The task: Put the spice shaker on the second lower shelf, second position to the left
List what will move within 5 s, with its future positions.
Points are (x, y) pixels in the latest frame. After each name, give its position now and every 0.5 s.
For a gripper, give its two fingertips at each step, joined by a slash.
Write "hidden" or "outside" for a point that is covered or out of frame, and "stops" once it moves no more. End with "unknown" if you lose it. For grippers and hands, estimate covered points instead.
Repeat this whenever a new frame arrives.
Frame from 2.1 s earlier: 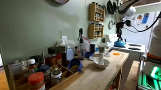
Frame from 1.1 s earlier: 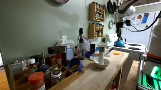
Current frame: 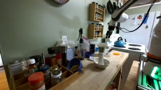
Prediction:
gripper: (109, 38)/(106, 38) (107, 40)/(105, 40) (107, 40)/(104, 41) (106, 41)/(103, 41) (106, 42)/(103, 43) (106, 43)/(103, 45) (106, 45)/(103, 46) (105, 46)/(104, 47) (105, 42)/(103, 42) (105, 32)/(103, 32) (104, 25)/(103, 24)

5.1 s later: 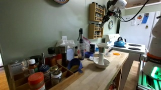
glass spice shaker with black cap: (102, 24) (99, 23) (98, 23) (97, 24) (97, 24) (97, 24) (97, 24) (96, 25) stops
gripper: (104, 24)/(102, 23) (101, 22)/(99, 21) (100, 23)/(98, 22) (99, 24)/(97, 24) (99, 25)/(97, 25) (99, 25)/(97, 24) (98, 25)/(97, 24) (98, 25)/(96, 25) (100, 26)/(97, 25) (103, 27)/(100, 26) (109, 29)/(106, 28)

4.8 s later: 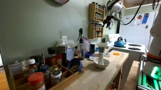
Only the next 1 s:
gripper: (107, 28)/(104, 27) (111, 29)/(109, 28) (112, 30)/(111, 30)

